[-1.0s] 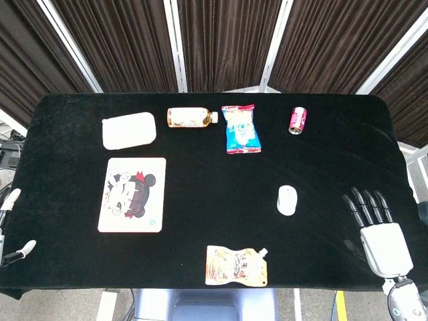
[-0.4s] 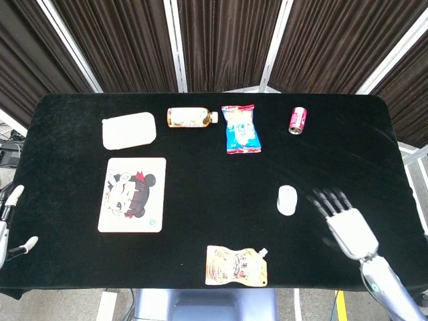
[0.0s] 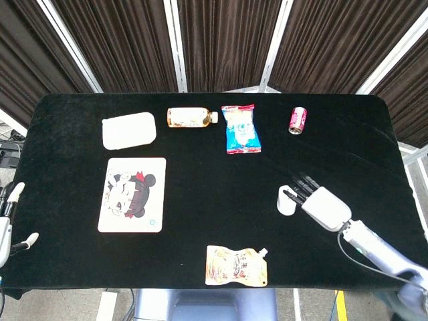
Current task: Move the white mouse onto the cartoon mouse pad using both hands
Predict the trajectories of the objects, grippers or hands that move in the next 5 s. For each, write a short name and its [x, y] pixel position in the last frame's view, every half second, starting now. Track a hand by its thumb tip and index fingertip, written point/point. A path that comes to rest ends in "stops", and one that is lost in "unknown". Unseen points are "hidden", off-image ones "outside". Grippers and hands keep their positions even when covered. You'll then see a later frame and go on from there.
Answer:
white computer mouse: [287, 200] [287, 200] [286, 205] [280, 205] [243, 203] [209, 208] [203, 209] stops
left robot hand: [37, 234]/[23, 183] [36, 230]/[23, 180] [35, 229]/[21, 180] [36, 230]/[22, 180] [36, 231]/[22, 180] [35, 234]/[21, 183] [36, 235]/[25, 184] [53, 229]/[49, 179] [133, 213]/[149, 187] [203, 217]/[217, 200] [215, 218]/[229, 209]
right robot hand: [296, 216]/[284, 191] [286, 212]/[276, 197] [282, 214]/[270, 204] [277, 213]/[267, 207] [236, 213]/[227, 211] [202, 218]/[192, 219] [194, 221]/[180, 214] [267, 199]/[256, 171] [344, 218]/[346, 171] [357, 219]/[366, 170] [361, 217]/[372, 167]

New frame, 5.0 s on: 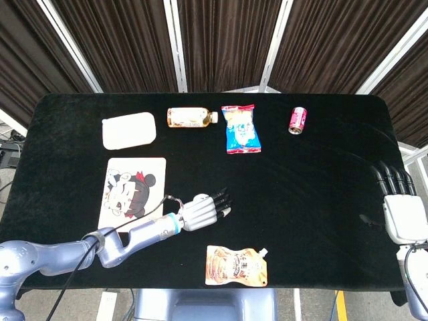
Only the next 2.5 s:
white computer mouse: [203, 209] [189, 206] [159, 200] [126, 200] [120, 200] [120, 200]
left robot hand: [215, 218]/[229, 209] [198, 219]/[209, 214] [167, 215]/[179, 211] [132, 215]/[141, 210] [133, 215]/[148, 200] [126, 202]/[140, 179]
right robot hand: [361, 217]/[372, 167] [359, 217]/[369, 168] [355, 220]/[362, 171] [350, 220]/[356, 172] stops

